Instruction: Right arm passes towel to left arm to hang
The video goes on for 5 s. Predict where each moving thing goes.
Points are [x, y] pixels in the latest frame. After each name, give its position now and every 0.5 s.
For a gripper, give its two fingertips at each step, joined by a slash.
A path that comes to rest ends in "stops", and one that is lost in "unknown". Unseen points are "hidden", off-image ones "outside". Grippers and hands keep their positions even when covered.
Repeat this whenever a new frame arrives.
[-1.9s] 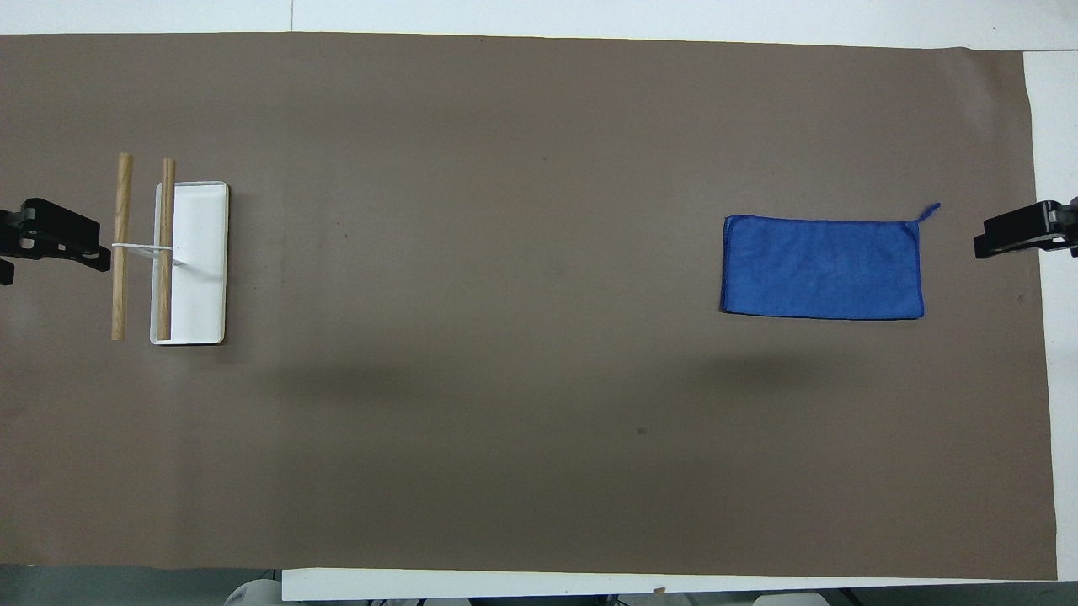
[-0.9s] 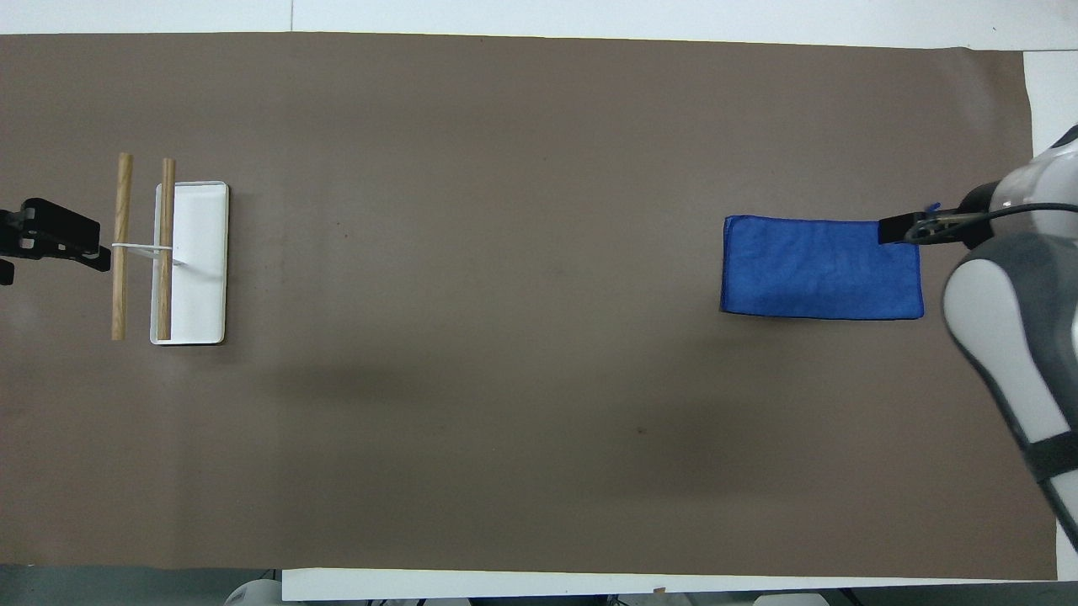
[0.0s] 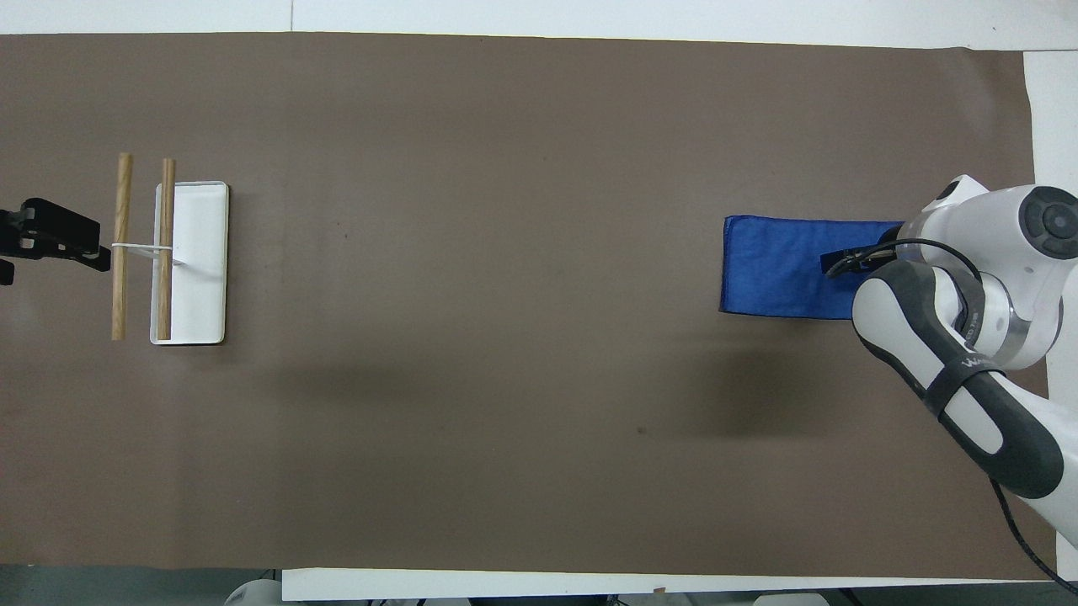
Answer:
blue towel: [824, 268] [825, 268] [799, 272] [715, 280] [511, 270] [337, 253] [279, 260] [275, 261] [275, 261] [273, 259] [255, 272]
robot's left gripper: [98, 261]/[6, 274] [98, 261]/[6, 274] [98, 261]/[6, 274] [98, 261]/[6, 274] [128, 260]/[43, 288] [195, 212]/[173, 295] [211, 216]/[210, 300] [237, 244]/[237, 302] [248, 274]/[248, 276] stops
robot's right gripper: [881, 259]/[824, 264] [865, 261]/[832, 264] [832, 263]/[828, 263] [731, 262]/[727, 260] [535, 239]/[533, 234] [358, 224]/[358, 219] [312, 233]/[312, 228] [307, 233]/[307, 227] [306, 232]/[306, 226] [306, 233]/[306, 225] [317, 260]/[313, 188]

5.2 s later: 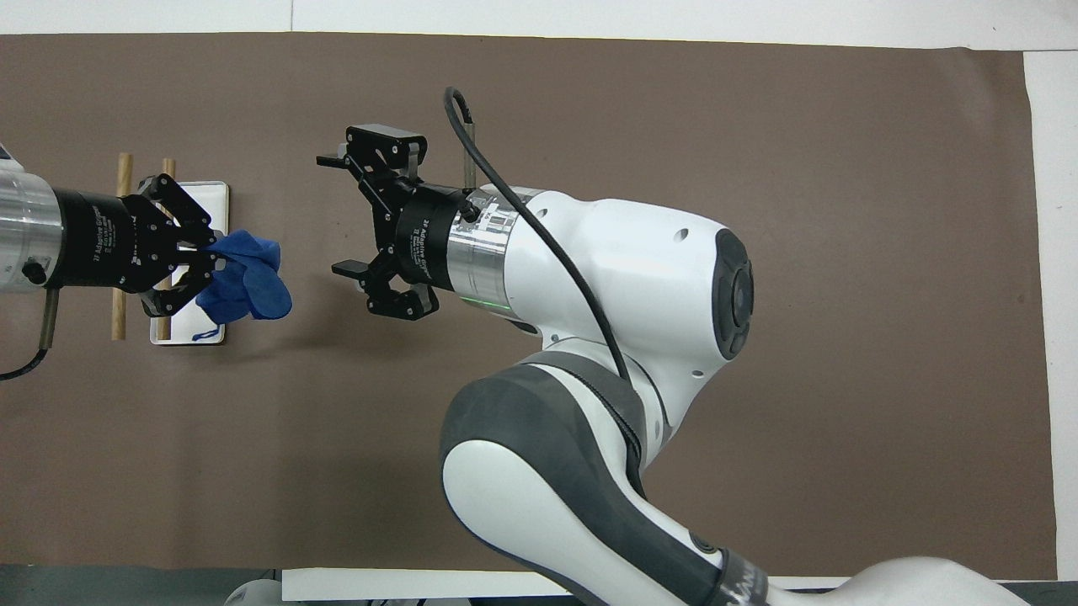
blue towel: [243, 281] [265, 252] [220, 259] [191, 238] [192, 207] [161, 197] [138, 192] [130, 197] [133, 202] [146, 204] [165, 204]
robot's left gripper: [240, 253]/[240, 254] [218, 226]/[218, 227] [166, 213]/[165, 215] [133, 177]/[133, 178] [119, 156]/[119, 158] [62, 143]/[63, 145] [5, 139]/[6, 141] outside [5, 192]/[5, 195] [2, 211]/outside [6, 217]/[0, 243]
robot's right gripper: [340, 259]/[327, 163] [476, 235]/[429, 177] [698, 238]/[636, 218] [919, 245]/[841, 240] [1005, 255]/[919, 247] [1004, 255]/[919, 248] [1011, 241]/[924, 233] stops

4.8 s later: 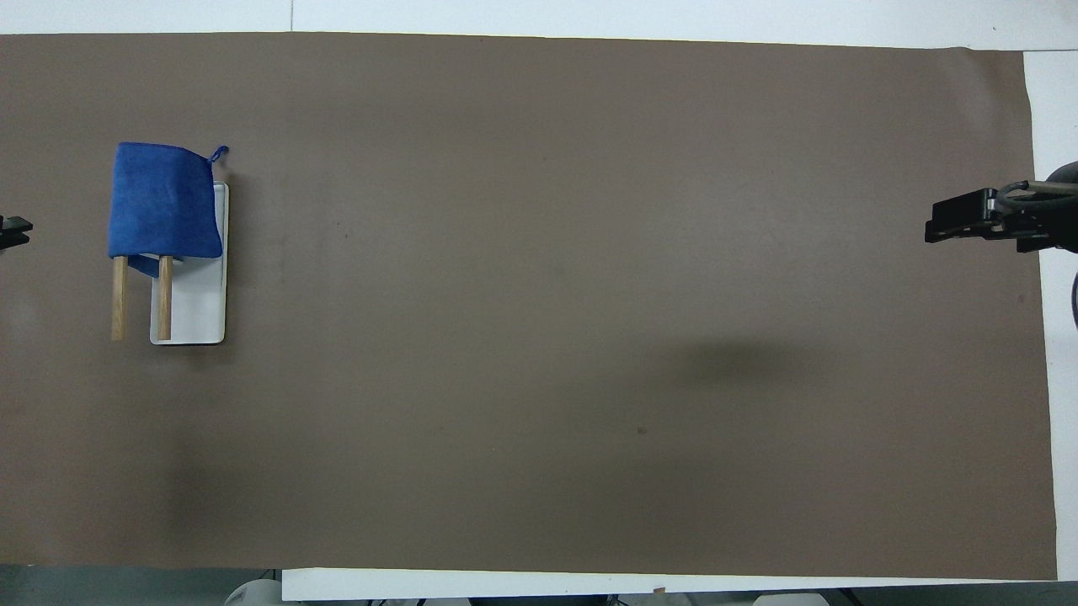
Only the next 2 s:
robot's left gripper: [13, 220]/[11, 230] outside [2, 215]/outside [78, 262]/outside [79, 277]/outside

